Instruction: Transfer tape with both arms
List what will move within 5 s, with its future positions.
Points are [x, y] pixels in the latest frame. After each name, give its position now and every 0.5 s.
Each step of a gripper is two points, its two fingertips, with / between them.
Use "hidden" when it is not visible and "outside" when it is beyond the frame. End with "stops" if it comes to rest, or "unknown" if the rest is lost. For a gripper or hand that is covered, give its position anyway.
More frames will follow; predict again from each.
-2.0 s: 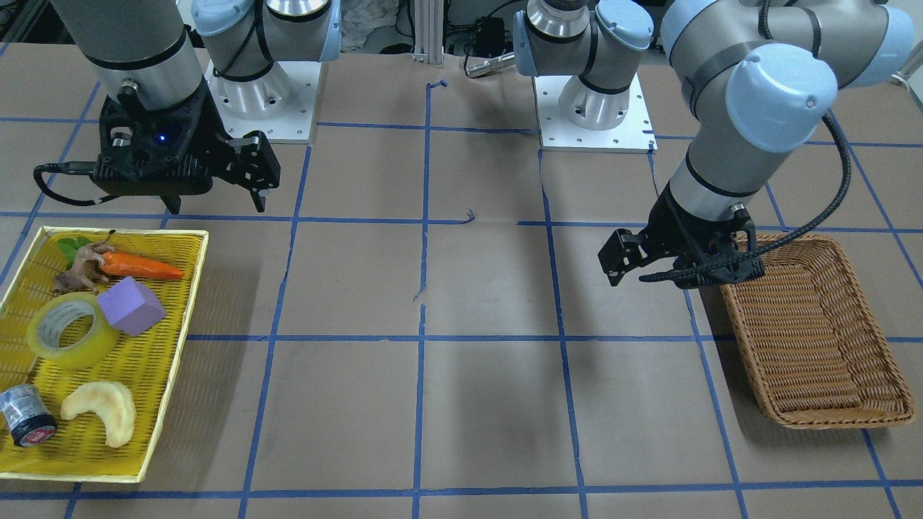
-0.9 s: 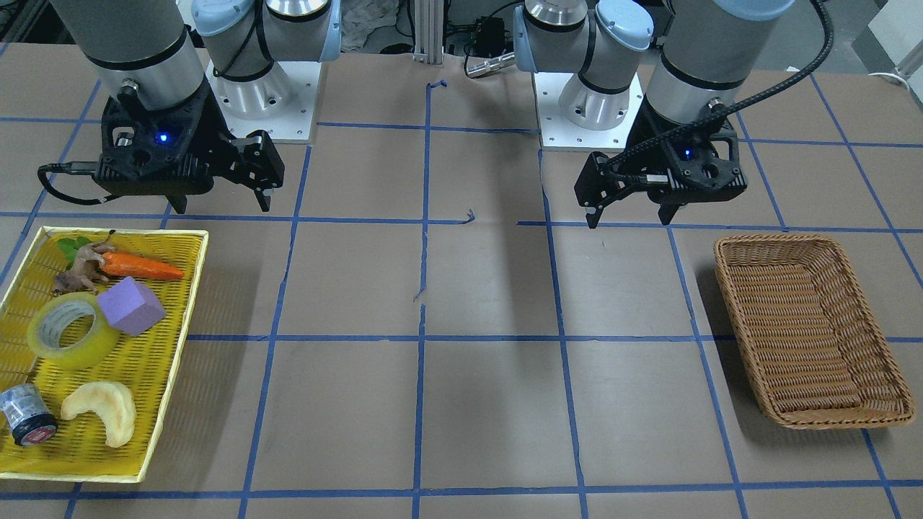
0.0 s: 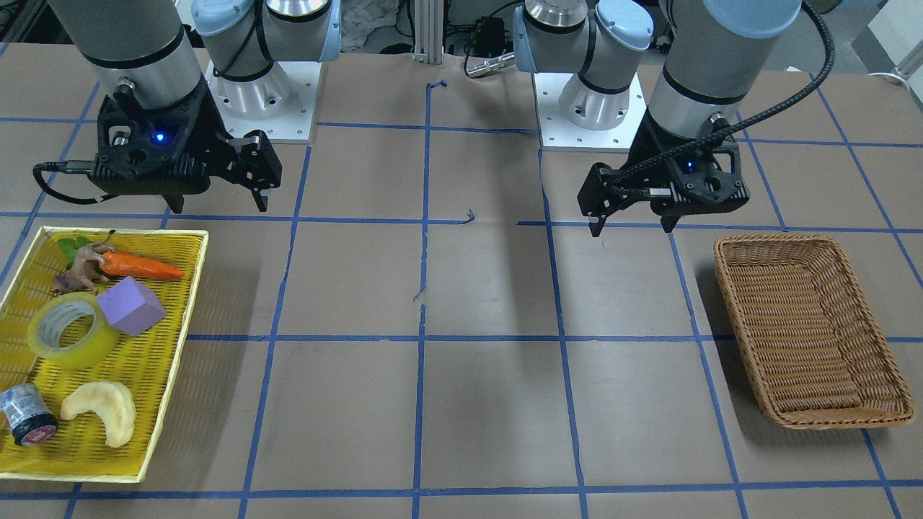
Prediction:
yellow tape roll: [72, 330] [72, 330] [72, 330] [72, 330] [72, 330] [72, 330] [72, 330] [72, 330] [65, 331] [53, 332] [81, 343]
robot's right gripper: [262, 206]/[186, 208] [263, 206]/[187, 208] [262, 207]/[186, 208] [261, 207]/[185, 208] [243, 215]/[167, 215] [153, 263]/[77, 269] [79, 312]/[7, 334] [51, 338]/outside [71, 334]/[32, 355] [55, 341]/[42, 348] [13, 352]/outside

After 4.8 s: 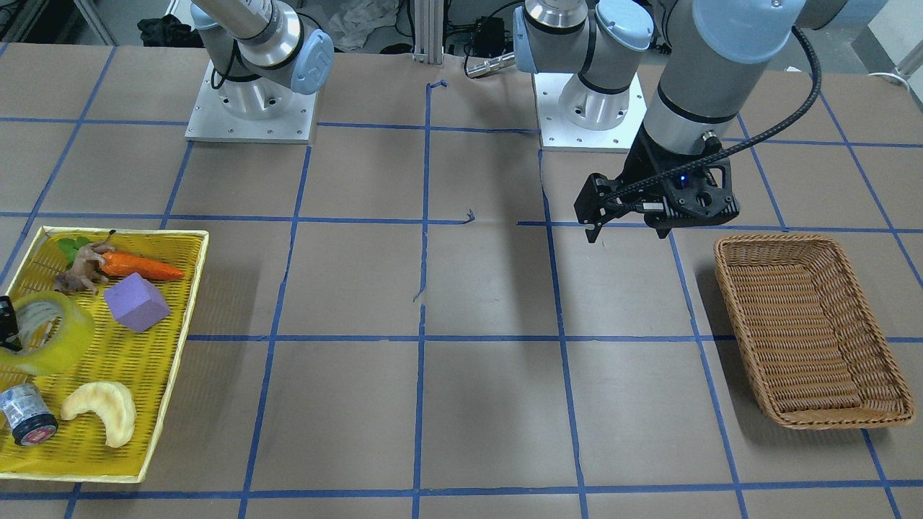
yellow tape roll: [46, 333] [142, 361] [237, 390] [309, 409] [352, 417] [395, 424] [424, 430] stops
robot's left gripper: [655, 233]/[592, 238] [655, 234]/[592, 238] [656, 234]/[592, 238] [655, 234]/[592, 238] [655, 240]/[592, 244] [654, 244]/[592, 249] [652, 250]/[590, 255] [655, 297]/[592, 302] [601, 371]/[539, 373] [514, 403]/[456, 402] [483, 419]/[430, 419]
robot's right gripper: [24, 345]/[9, 352] [48, 374]/[31, 383] [189, 389]/[172, 395] [306, 432]/[290, 436] [392, 434]/[378, 437] [401, 427]/[386, 431] [416, 400]/[356, 414] [363, 287]/[288, 298] [284, 205]/[212, 212] [263, 196]/[185, 201] [259, 194]/[179, 200]

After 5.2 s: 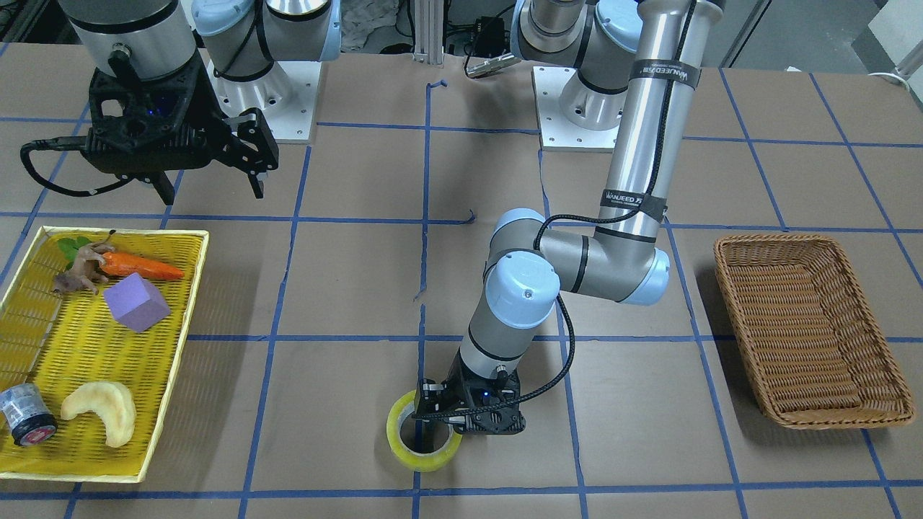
yellow tape roll: [424, 430] [421, 425] [560, 405] [719, 382] [789, 360] [799, 339] [809, 319] [802, 322] [796, 325] stops
robot's left gripper: [473, 425]/[426, 426] [457, 429]/[442, 429] [538, 425]/[523, 425] [753, 401]/[736, 401] [865, 344]/[850, 343] [853, 314]/[841, 313] [834, 322]/[823, 322] [830, 324]/[812, 325] [858, 297]/[807, 301] [823, 259]/[760, 262] [707, 244]/[635, 235]

